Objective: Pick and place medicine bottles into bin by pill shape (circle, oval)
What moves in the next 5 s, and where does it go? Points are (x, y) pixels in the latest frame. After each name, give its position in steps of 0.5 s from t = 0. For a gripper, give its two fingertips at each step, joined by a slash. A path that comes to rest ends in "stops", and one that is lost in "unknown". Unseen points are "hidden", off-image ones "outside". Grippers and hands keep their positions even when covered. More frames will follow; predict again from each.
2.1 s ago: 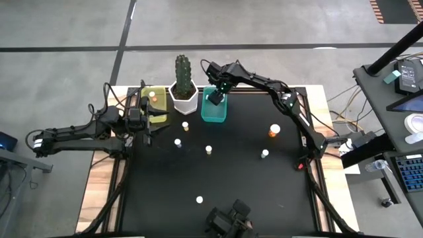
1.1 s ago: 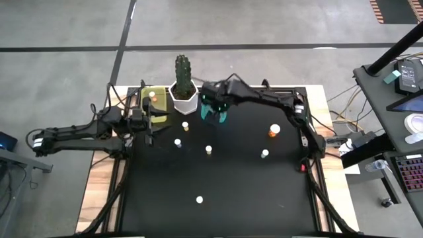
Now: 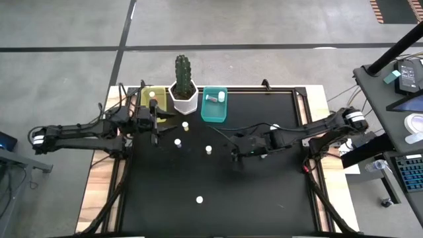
small white-capped bottle with yellowish label: (209, 150) (209, 150) (209, 150) (209, 150) (209, 150) (209, 150) hidden hidden hidden hidden (190, 131)
left gripper: (177, 115)/(178, 127) (185, 126)/(184, 136) (190, 139)/(190, 149) (196, 140)/(195, 151) (203, 141)/(203, 152) (210, 141)/(208, 154) (212, 143)/(210, 155) (212, 144)/(210, 155) (212, 147)/(210, 154) (210, 144)/(209, 149) (198, 134)/(196, 139)
right gripper: (221, 142)/(223, 154) (228, 143)/(231, 156) (229, 145)/(233, 159) (235, 142)/(238, 155) (246, 136)/(249, 151) (251, 134)/(253, 149) stops

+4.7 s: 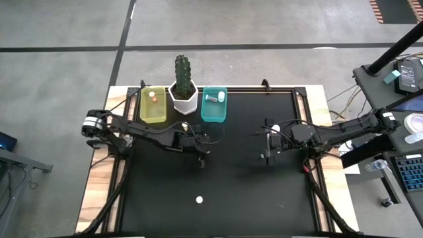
small white-capped bottle with yellowish label: hidden (190, 131) (163, 115) hidden hidden hidden hidden hidden hidden hidden (159, 102)
left gripper: (209, 141)/(208, 147) (190, 128)/(188, 134) (163, 111)/(163, 117) (151, 99)/(155, 102) (155, 99)/(159, 102) (157, 99)/(161, 102) (157, 99)/(161, 102) (156, 99)/(161, 102) (155, 98)/(160, 101) stops

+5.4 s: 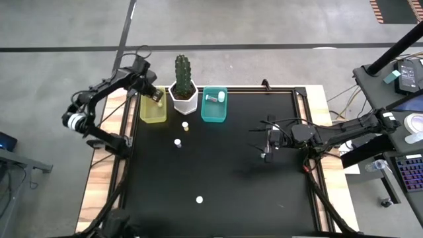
left gripper: (155, 101)/(161, 99) (155, 101)/(161, 99) (153, 101)/(162, 97) (152, 99)/(162, 96) (153, 99)/(161, 105) (169, 111)/(173, 119) (177, 120)/(177, 125) (179, 123)/(179, 126) stops
right gripper: (248, 131)/(248, 144) (248, 131)/(248, 144) (248, 131)/(248, 144) (248, 131)/(248, 144) (248, 131)/(248, 143) (248, 130)/(246, 141) (247, 140)/(246, 149) (258, 144)/(254, 151) (264, 148)/(258, 156) (266, 149)/(262, 159) (265, 150)/(263, 159)

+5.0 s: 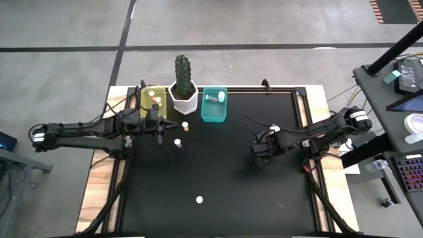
small white-capped bottle with green label: hidden hidden hidden (222, 145) (221, 146) (219, 147) (219, 147) (219, 147) (212, 145) (189, 132) (162, 108)
left gripper: (181, 124)/(181, 126) (181, 124)/(181, 126) (188, 130)/(188, 132) (195, 136)/(194, 139) (204, 139)/(203, 146) (214, 141)/(213, 151) (220, 142)/(218, 152) (220, 144)/(219, 151) (212, 143)/(212, 148) (187, 130)/(189, 135) (159, 108)/(164, 111)
right gripper: (265, 150)/(263, 159) (264, 151)/(264, 157) (247, 148)/(247, 154) (230, 144)/(231, 150) (222, 143)/(223, 149) (221, 144)/(222, 149) (220, 144)/(221, 149) (220, 143)/(221, 150) (223, 137)/(224, 148) (227, 131)/(226, 143) (226, 131)/(224, 143)

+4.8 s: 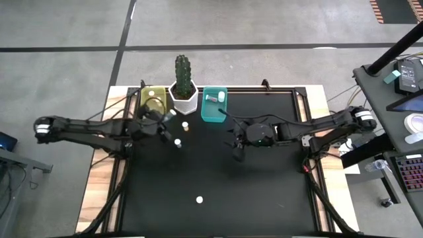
small white-capped bottle with green label: (169, 116) (151, 97) hidden hidden hidden hidden hidden (149, 110) stops
left gripper: (167, 114)/(171, 118) (149, 98)/(154, 99) (148, 103)/(153, 104) (147, 107)/(153, 110) (147, 108)/(154, 111) (147, 106)/(156, 111) (159, 115)/(165, 122) (178, 127)/(177, 138) (183, 129)/(182, 140) (182, 129)/(181, 140) (179, 127)/(178, 139)
right gripper: (226, 131)/(224, 143) (225, 131)/(223, 143) (226, 131)/(224, 143) (226, 130)/(224, 142) (226, 130)/(224, 142) (227, 130)/(225, 142) (228, 131)/(226, 143) (233, 132)/(231, 144) (249, 130)/(245, 142) (266, 126)/(263, 137) (272, 126)/(269, 138)

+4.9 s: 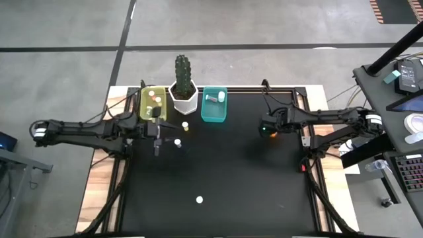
right gripper: (272, 126)/(268, 138) (273, 126)/(270, 138) (273, 128)/(271, 136) (271, 125)/(269, 134) (259, 118)/(257, 127) (236, 109)/(236, 118) (224, 106)/(225, 114) (221, 105)/(222, 114) (217, 105)/(220, 113) stops

